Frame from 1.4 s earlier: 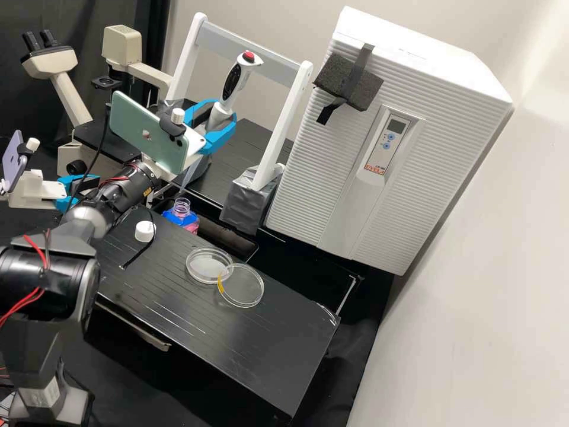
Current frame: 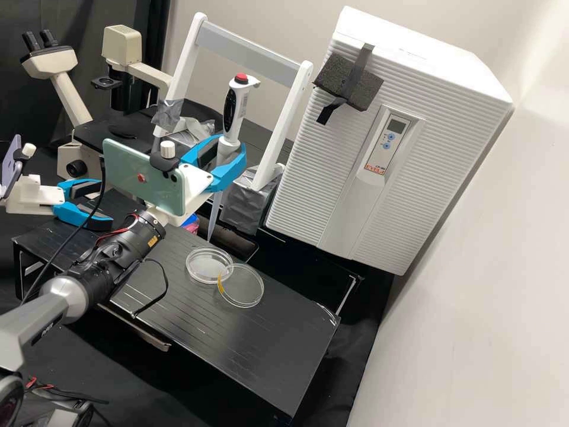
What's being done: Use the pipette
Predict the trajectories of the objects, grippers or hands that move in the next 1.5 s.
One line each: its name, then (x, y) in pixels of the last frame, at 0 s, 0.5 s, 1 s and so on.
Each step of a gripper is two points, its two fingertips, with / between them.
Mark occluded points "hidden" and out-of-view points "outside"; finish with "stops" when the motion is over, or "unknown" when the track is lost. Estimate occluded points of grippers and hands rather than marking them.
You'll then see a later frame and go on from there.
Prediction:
white pipette with red button: (229, 142) (228, 121) (226, 80) (225, 80)
robot's left gripper: (98, 222)/(92, 184) (97, 201)/(90, 165) (101, 134)/(88, 99) (102, 115)/(85, 82)
robot's right gripper: (240, 150)/(222, 141) (238, 127)/(220, 119) (239, 82)/(220, 76) (236, 77)/(219, 72)

